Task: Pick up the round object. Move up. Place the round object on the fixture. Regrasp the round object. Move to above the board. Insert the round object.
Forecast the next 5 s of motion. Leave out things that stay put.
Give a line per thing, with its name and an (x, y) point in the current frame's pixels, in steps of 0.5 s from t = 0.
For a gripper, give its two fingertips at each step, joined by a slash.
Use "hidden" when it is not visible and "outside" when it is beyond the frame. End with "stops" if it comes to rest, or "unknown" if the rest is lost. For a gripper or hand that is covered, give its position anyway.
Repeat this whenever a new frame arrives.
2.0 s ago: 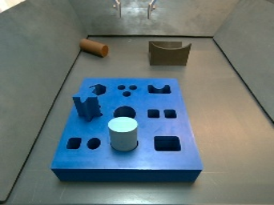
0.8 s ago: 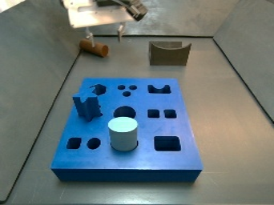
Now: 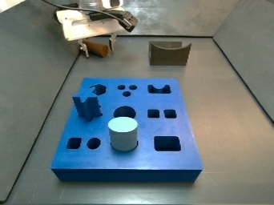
brown cylinder: (94, 48) (97, 47) (98, 48) (97, 41) (97, 34) (96, 22) (94, 8) (97, 4) (101, 1) (112, 0) (126, 1)
gripper: (111, 50)/(90, 56) (105, 52)/(95, 54) (106, 53)/(96, 55) (105, 49)/(95, 51) (104, 39)/(94, 41) (104, 28)/(93, 30) (102, 14)/(90, 16) outside/(89, 2) (112, 1)/(98, 3) (124, 3)/(111, 4) (137, 5)/(123, 5)

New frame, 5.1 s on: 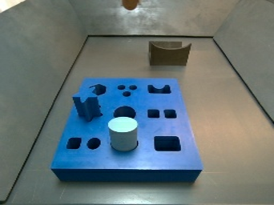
brown cylinder: (129, 1) (143, 1) (155, 2) (164, 5) (168, 9) (170, 20) (169, 38) (169, 45) stops
gripper: (140, 5)/(126, 6) (152, 5)/(139, 6) (165, 5)/(152, 6) (177, 5)/(163, 6) (182, 5)/(169, 6) (179, 22)/(167, 22) (177, 43)/(165, 43) (177, 48)/(165, 47) (187, 38)/(160, 37) (191, 18)/(163, 17) (198, 2)/outside

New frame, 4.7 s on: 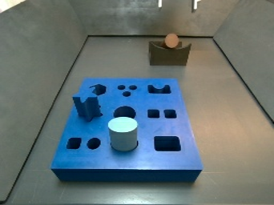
gripper: (193, 12)/(163, 11) (198, 2)/outside (197, 2)/outside (196, 3)/outside (194, 3)/outside (194, 3)/outside (193, 1)/outside outside outside outside outside

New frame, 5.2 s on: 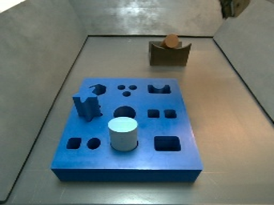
brown cylinder: (168, 45) (168, 45) (168, 45) (168, 45) (168, 45) (166, 28) (165, 13) (165, 0) hidden hidden hidden
gripper: outside (183, 20)/(156, 20) (181, 37)/(156, 37) (181, 45)/(156, 46) (174, 46)/(163, 46) (173, 31)/(161, 31) (172, 12)/(160, 13) outside outside outside outside

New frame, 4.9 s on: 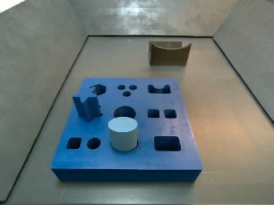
brown cylinder: hidden hidden hidden hidden (139, 0) (135, 7) (130, 40) (122, 74) (122, 86) (121, 98) (121, 105)
gripper: outside outside outside outside outside outside (146, 38)/(120, 35) (135, 70)/(112, 69) (134, 85)/(112, 84) (133, 96)/(112, 95) (133, 107)/(113, 106)

